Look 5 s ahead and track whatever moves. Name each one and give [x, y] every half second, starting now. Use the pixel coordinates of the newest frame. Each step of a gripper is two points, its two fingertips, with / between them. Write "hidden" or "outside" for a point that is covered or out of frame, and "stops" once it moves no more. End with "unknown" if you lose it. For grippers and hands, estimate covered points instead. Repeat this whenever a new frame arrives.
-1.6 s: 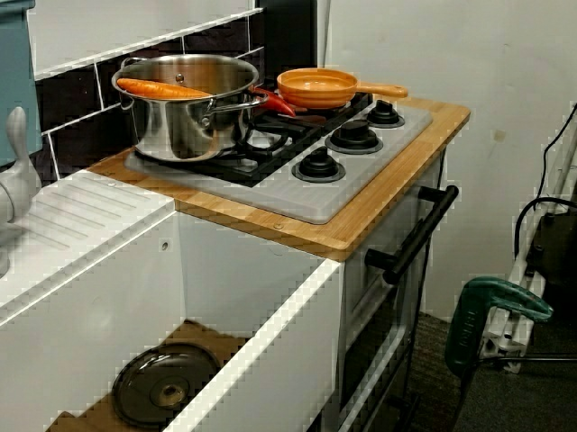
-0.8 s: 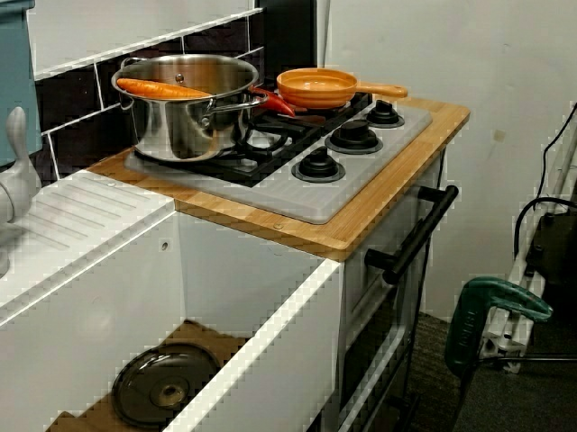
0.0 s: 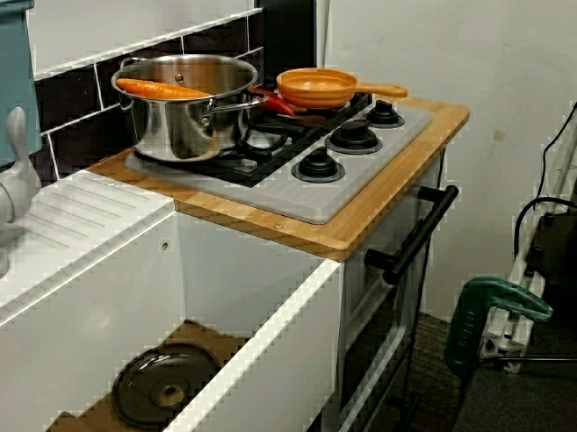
black robot gripper: outside outside outside outside [254, 34]/[279, 23] [249, 54]/[275, 41] [243, 74]/[271, 60] [237, 93]/[267, 79] [239, 100]/[265, 86] [243, 104]/[264, 89] [247, 105]/[262, 92]

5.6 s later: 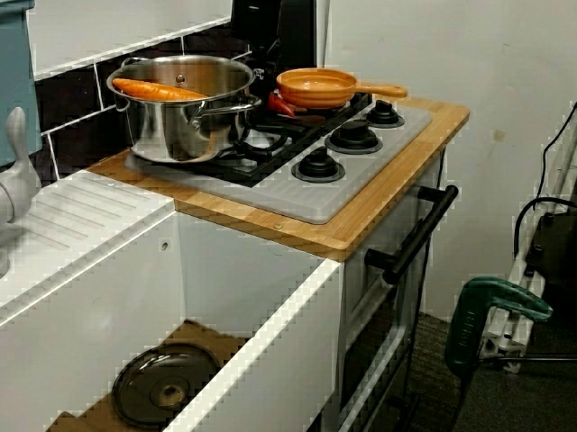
red chili pepper: [254, 97] [254, 97] [254, 97] [255, 96] [258, 89] [261, 82] [274, 61] [290, 36] [306, 11] [314, 24] [323, 37]
black robot gripper: [253, 107]/[262, 94] [250, 104]/[259, 93] [249, 105]/[259, 94] [250, 106]/[260, 94] [253, 99]/[264, 88] [256, 92]/[267, 81] [271, 68]/[281, 58] [289, 40]/[297, 31] [307, 12]/[314, 4] [316, 25]/[323, 17] [325, 39]/[333, 30]

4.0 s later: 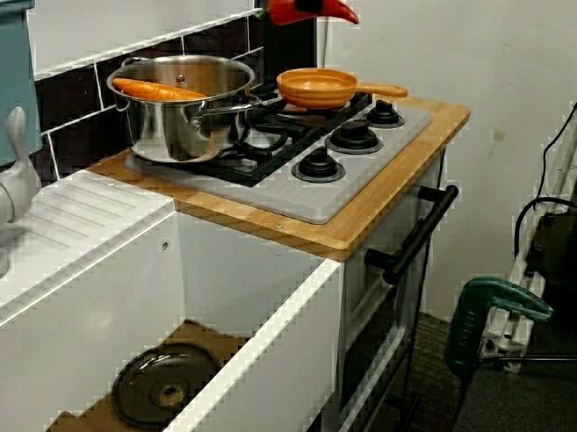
red chili pepper: [306, 11] [314, 24] [323, 37] [332, 50] [329, 70] [326, 78] stops
black robot gripper: [307, 12]/[314, 4] [316, 25]/[323, 17] [325, 39]/[333, 30] [334, 52]/[342, 43] [333, 59]/[343, 44] [327, 52]/[342, 36] [319, 37]/[341, 25] [306, 27]/[337, 19] [278, 37]/[320, 34] [250, 47]/[304, 49] [236, 55]/[290, 60]

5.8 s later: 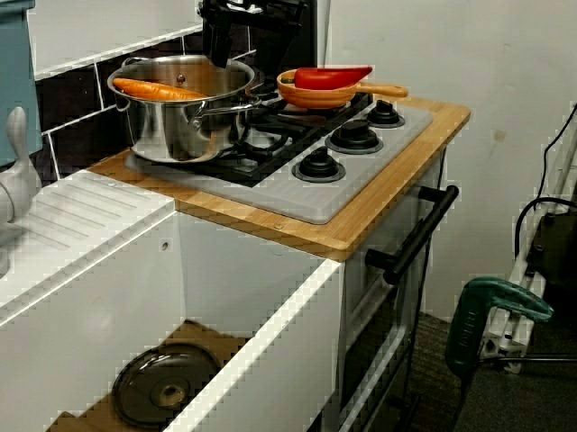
steel pot: [183, 110] [193, 113] [203, 116] [213, 119] [228, 115] [242, 110] [249, 108] [256, 106] stops
toy carrot: [171, 96] [183, 101] [195, 106] [207, 111] [222, 108] [236, 102] [243, 99] [249, 97] stops
black robot gripper: [218, 67]/[270, 76] [234, 74]/[275, 81] [250, 82]/[279, 87] [266, 90]/[283, 92] [281, 89]/[296, 90] [292, 84]/[310, 85] [287, 79]/[318, 80] [281, 74]/[326, 75] [280, 62]/[323, 60] [279, 48]/[317, 42] [272, 43]/[309, 41]

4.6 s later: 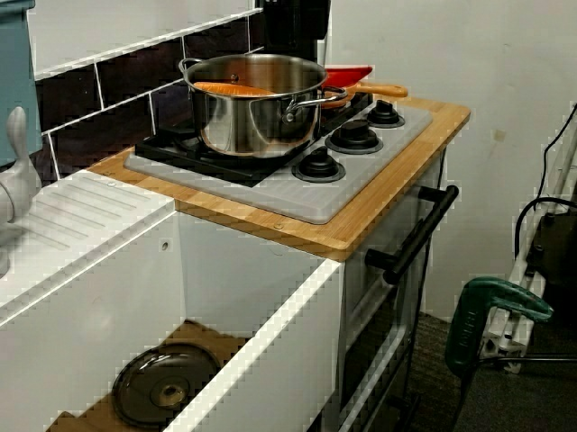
black robot gripper: [279, 45]/[316, 39] [271, 43]/[307, 41] [263, 41]/[299, 43] [256, 43]/[278, 51] [250, 52]/[273, 64] [244, 63]/[272, 77] [238, 73]/[268, 88] [230, 80]/[260, 96] [223, 86]/[252, 104] [228, 90]/[253, 106] [234, 94]/[255, 108]

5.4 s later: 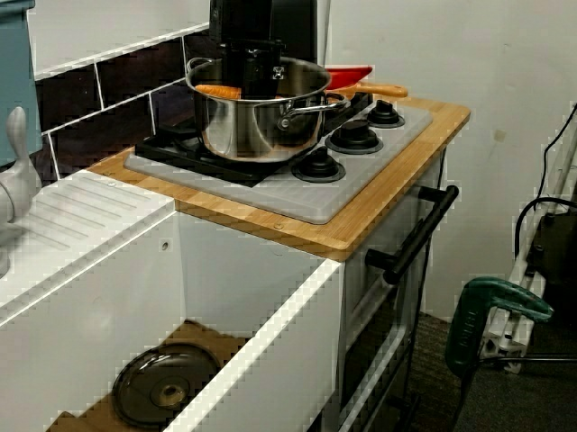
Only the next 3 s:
toy carrot: [254, 102] [262, 75] [269, 49] [274, 23] [278, 7] hidden hidden
black robot gripper: [238, 97]/[257, 110] [245, 72]/[261, 86] [249, 46]/[263, 58] [253, 19]/[264, 30] [255, 3]/[265, 13] outside outside

